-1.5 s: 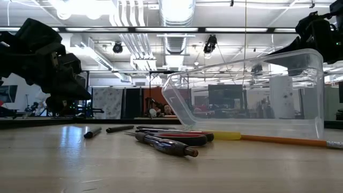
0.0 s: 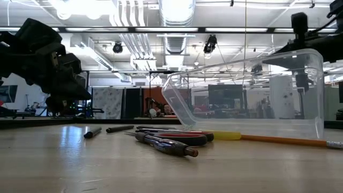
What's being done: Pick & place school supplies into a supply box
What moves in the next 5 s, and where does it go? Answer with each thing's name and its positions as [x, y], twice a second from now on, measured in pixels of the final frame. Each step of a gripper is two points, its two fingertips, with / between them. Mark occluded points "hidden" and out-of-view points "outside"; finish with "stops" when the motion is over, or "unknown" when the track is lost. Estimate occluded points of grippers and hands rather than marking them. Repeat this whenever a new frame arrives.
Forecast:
clear plastic supply box: [247, 95] [247, 95] [247, 95] [247, 95] [247, 95] [247, 95] [247, 95] [262, 96] [277, 96] [280, 96] [280, 96]
green marker: hidden hidden hidden hidden hidden hidden hidden hidden [177, 73] [222, 97] [278, 127]
robot's left gripper: [89, 98]/[89, 98] [94, 100]/[94, 100] [99, 91]/[99, 91] [103, 84]/[103, 84] [102, 89]/[103, 86] [100, 92]/[101, 90] stops
robot's right gripper: [262, 62]/[262, 63] [246, 39]/[246, 40] [226, 58]/[227, 58] [204, 81]/[205, 82] [193, 102]/[205, 105] [183, 120]/[196, 122] [182, 133]/[194, 134] [194, 134]/[195, 134] [168, 85]/[168, 85] [220, 77]/[221, 77] [284, 78]/[284, 78]

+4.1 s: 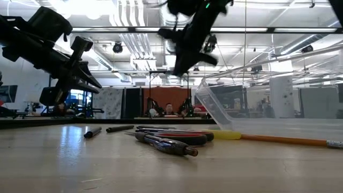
clear plastic supply box: [280, 96] [280, 96] [280, 96] [280, 96] [272, 105] [254, 107] [235, 109] [222, 111] [218, 110] [214, 109] [213, 109]
green marker: [177, 73] [233, 103] [289, 133] [289, 133] [281, 133] [252, 130] [222, 128] [205, 127] stops
orange pencil: [276, 140] [276, 140] [276, 140] [276, 140] [273, 140] [249, 138] [225, 135] [210, 134] stops
yellow highlighter: [212, 135] [212, 135] [212, 135] [212, 135] [212, 135] [193, 133] [174, 131] [163, 130] stops
robot's left gripper: [99, 92]/[100, 89] [99, 92]/[100, 90] [99, 92]/[100, 90] [98, 92]/[100, 90] [95, 96]/[96, 93] [95, 96]/[97, 93] [95, 96]/[97, 94] [105, 75]/[106, 72] [107, 72]/[107, 69] [123, 96]/[124, 95] [116, 119]/[120, 117]
robot's right gripper: [177, 75]/[178, 75] [228, 77]/[229, 78] [285, 77]/[285, 77] [262, 94]/[263, 95] [234, 123]/[235, 123] [230, 131]/[230, 131] [204, 131]/[204, 131] [184, 115]/[184, 115] [182, 95]/[182, 95] [202, 101]/[202, 101] [234, 100]/[235, 100]

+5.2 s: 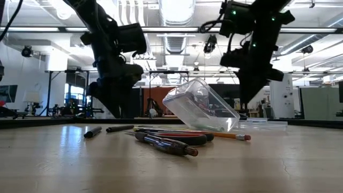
slim black pen: [120, 129] [120, 129] [111, 128] [129, 89] [153, 41] [159, 40] [162, 51] [167, 55] [177, 51] [194, 58] [205, 78]
thick black pen: [93, 132] [93, 132] [77, 132] [73, 132] stops
robot's left gripper: [119, 118]/[127, 115] [121, 125]/[130, 123] [113, 138]/[114, 138] [129, 95]/[129, 95] [163, 21]/[163, 21] [198, 43]/[198, 43] [193, 47]/[193, 47] [164, 52]/[164, 51] [193, 34]/[193, 33] [200, 56]/[199, 56] [210, 82]/[210, 83]
robot's right gripper: [243, 104]/[245, 104] [237, 107]/[242, 108] [235, 106]/[239, 106] [230, 105]/[234, 105] [202, 96]/[204, 98] [248, 87]/[252, 88] [252, 92]/[255, 93] [249, 98]/[252, 98] [249, 87]/[252, 88] [253, 76]/[255, 78] [260, 78]/[263, 79]

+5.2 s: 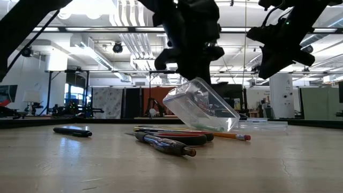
slim black pen: [207, 88] [207, 100] [208, 112] [208, 122] stops
robot's left gripper: [207, 91]/[205, 91] [204, 72]/[201, 73] [175, 46]/[175, 45] [134, 50]/[134, 48] [104, 65]/[104, 63] [87, 75]/[87, 73] [85, 80]/[85, 78] [85, 80]/[85, 79] [81, 85]/[81, 84] [76, 95]/[75, 94] [76, 95]/[75, 94]
robot's right gripper: [260, 78]/[263, 79] [264, 82]/[266, 83] [261, 74]/[263, 76] [267, 92]/[268, 95] [220, 106]/[221, 110] [193, 116]/[199, 123] [191, 117]/[197, 118] [176, 106]/[186, 111] [173, 124]/[186, 127] [167, 119]/[180, 122] [176, 123]/[188, 124]

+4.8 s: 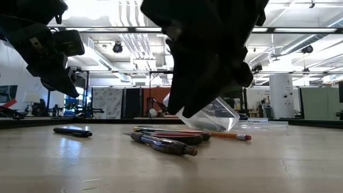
slim black pen: [208, 122] [208, 122] [208, 122] [208, 122] [208, 122] [208, 122] [206, 122] [203, 122] [200, 124] stops
red and gray scissors: [170, 137] [170, 137] [172, 137] [176, 137] [178, 123] [178, 61] [198, 66] [196, 109] [194, 119] [196, 122] [197, 123]
orange pencil: [209, 134] [209, 134] [209, 134] [212, 134] [225, 132] [225, 132] [224, 133] [220, 133] [216, 133] stops
yellow highlighter: [163, 130] [163, 130] [164, 130] [168, 130] [177, 130] stops
gray retractable pen: [163, 145] [163, 145] [163, 145] [163, 145] [162, 145] [155, 146] stops
glossy black pen: [167, 132] [167, 132] [168, 132] [173, 132] [180, 133] stops
robot's right gripper: [172, 114]/[184, 117] [177, 130]/[189, 131] [180, 149]/[191, 148] [194, 156]/[199, 155] [183, 128]/[186, 128] [173, 55]/[178, 57] [222, 62]/[226, 62] [186, 101]/[189, 101] [186, 111]/[195, 112] [186, 92]/[197, 94] [136, 76]/[146, 83]

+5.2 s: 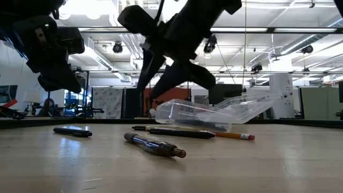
slim black pen: [200, 124] [214, 123] [218, 122] [220, 122] [219, 122] [219, 122] [217, 123] [211, 124] [210, 124] [214, 123] [214, 123]
red and gray scissors: [197, 123] [209, 122] [214, 122] [215, 122] [215, 122] [215, 122] [212, 122] [205, 123] [204, 123] [210, 122] [210, 122]
orange pencil: [215, 133] [235, 132] [245, 130] [248, 130] [246, 130] [244, 130] [236, 131] [220, 133] stops
yellow highlighter: [177, 130] [196, 129] [206, 130] [208, 130] [208, 130] [208, 130] [201, 130] [185, 130] [182, 130] stops
robot's right gripper: [139, 93]/[148, 98] [187, 109]/[194, 110] [223, 109]/[229, 108] [319, 102]/[321, 101] [320, 119]/[321, 119] [279, 132]/[280, 132] [253, 134]/[254, 134] [209, 119]/[210, 119] [184, 105]/[185, 106] [219, 117]/[219, 117] [226, 112]/[226, 112]

